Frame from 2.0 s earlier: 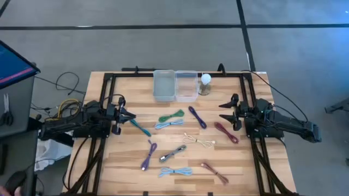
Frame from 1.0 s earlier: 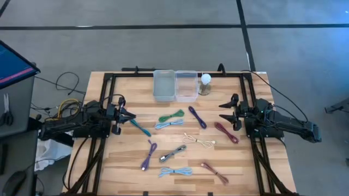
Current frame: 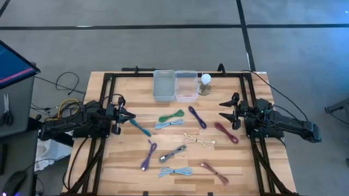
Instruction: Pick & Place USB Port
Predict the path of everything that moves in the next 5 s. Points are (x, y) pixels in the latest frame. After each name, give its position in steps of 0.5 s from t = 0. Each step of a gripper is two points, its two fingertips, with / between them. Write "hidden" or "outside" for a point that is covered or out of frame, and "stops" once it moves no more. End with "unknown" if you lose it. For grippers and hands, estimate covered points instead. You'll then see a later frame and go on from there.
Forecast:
robot's right gripper: (219, 113)/(219, 104) (219, 112)/(219, 104) (219, 113)/(219, 104) (219, 114)/(219, 106) (220, 110)/(220, 102) (219, 105)/(221, 101) (208, 110)/(209, 108) (203, 115)/(205, 112) (198, 119)/(201, 114) (198, 121)/(201, 116) (196, 121)/(198, 118)

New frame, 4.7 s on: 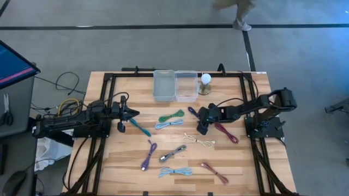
dark purple cable: (197, 117) (196, 116) (193, 108) (189, 94) (184, 85) (183, 82) (184, 85) (185, 86) (185, 90) stops
robot's right gripper: (197, 122)/(200, 117) (197, 119)/(197, 119) (193, 110)/(193, 110) (193, 94)/(193, 93) (184, 86)/(184, 86) (184, 85)/(184, 85) (187, 88)/(187, 88) (184, 86)/(186, 84) (177, 92)/(179, 90) (171, 93)/(172, 90) (180, 103)/(180, 100)

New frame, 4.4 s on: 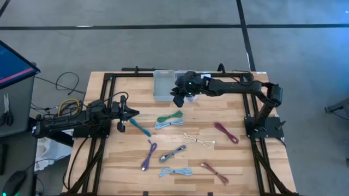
robot's right gripper: (170, 93)/(171, 91) (179, 101)/(179, 98) (185, 105)/(186, 103) (185, 105)/(185, 103) (191, 105)/(191, 104) (212, 107)/(212, 106) (226, 117)/(226, 116) (231, 118)/(233, 115) (230, 116)/(232, 113) (230, 113)/(234, 108) (224, 127)/(227, 123)

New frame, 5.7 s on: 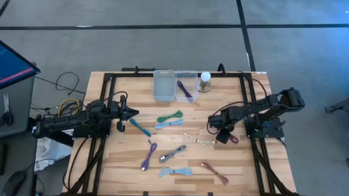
maroon cable: (227, 133) (223, 130) (211, 117) (197, 94) (187, 86) stops
robot's right gripper: (225, 135)/(227, 131) (222, 131)/(222, 131) (210, 116)/(210, 115) (194, 93)/(195, 93) (184, 84)/(184, 83) (183, 88)/(184, 88) (181, 88)/(184, 85) (173, 106)/(173, 102) (174, 117)/(174, 113) (175, 117)/(175, 114) (173, 121)/(173, 118)

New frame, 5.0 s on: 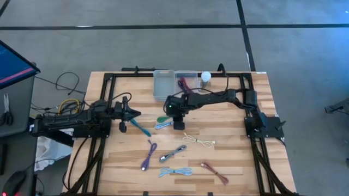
robot's right gripper: (173, 121)/(173, 118) (173, 119)/(172, 116) (171, 117)/(171, 114) (170, 115)/(170, 112) (171, 115)/(171, 112) (171, 116)/(171, 116) (170, 116)/(170, 116) (173, 111)/(173, 111) (170, 114)/(170, 114) (164, 117)/(164, 114) (164, 123)/(164, 119)

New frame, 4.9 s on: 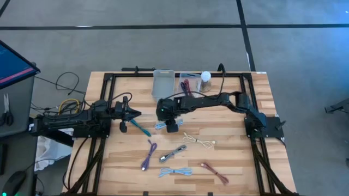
green cable: (170, 114) (170, 114) (171, 117) (165, 97) (160, 85) (161, 85) (163, 87) stops
robot's right gripper: (164, 123)/(163, 118) (164, 121)/(164, 118) (164, 119)/(164, 119) (158, 95)/(158, 95) (152, 78)/(152, 78) (156, 82)/(156, 82) (156, 81)/(157, 79) (159, 81)/(159, 79) (179, 95)/(179, 92) (197, 106)/(197, 103) (198, 106)/(198, 104)

